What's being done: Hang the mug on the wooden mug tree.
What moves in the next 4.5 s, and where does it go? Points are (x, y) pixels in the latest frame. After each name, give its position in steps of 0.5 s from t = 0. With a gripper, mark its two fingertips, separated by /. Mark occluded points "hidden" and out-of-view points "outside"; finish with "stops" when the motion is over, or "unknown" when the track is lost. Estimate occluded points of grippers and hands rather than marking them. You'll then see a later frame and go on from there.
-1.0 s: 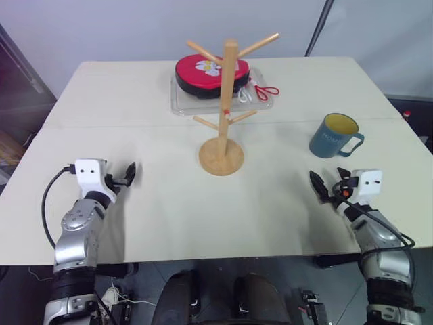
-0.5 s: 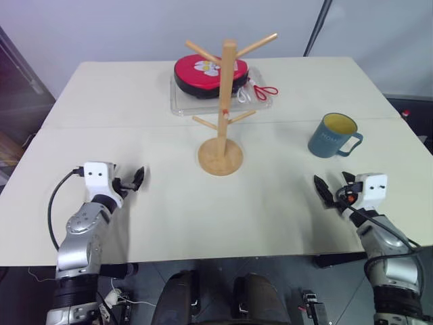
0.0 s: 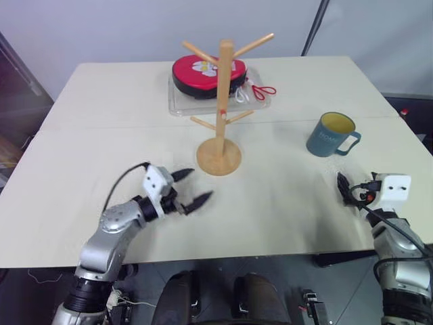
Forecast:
blue mug with yellow interior: (334, 135) (334, 135) (334, 135) (325, 139) (281, 155) (239, 155) (216, 140) (212, 138) (218, 138) (224, 137)
left gripper: (195, 169)/(213, 192) (215, 170)/(232, 198) (228, 168)/(244, 199) (223, 165)/(240, 195) (199, 157)/(218, 183) (176, 140)/(194, 164) (161, 126)/(180, 151) (163, 125)/(181, 151) (162, 124)/(180, 149) (152, 121)/(173, 142)
right gripper: (339, 172)/(372, 172) (341, 158)/(372, 157) (343, 147)/(368, 145) (338, 146)/(350, 144) (301, 144)/(305, 141) (257, 134)/(261, 130) (235, 118)/(238, 113) (228, 117)/(233, 110) (231, 116)/(242, 100) (239, 122)/(254, 101)

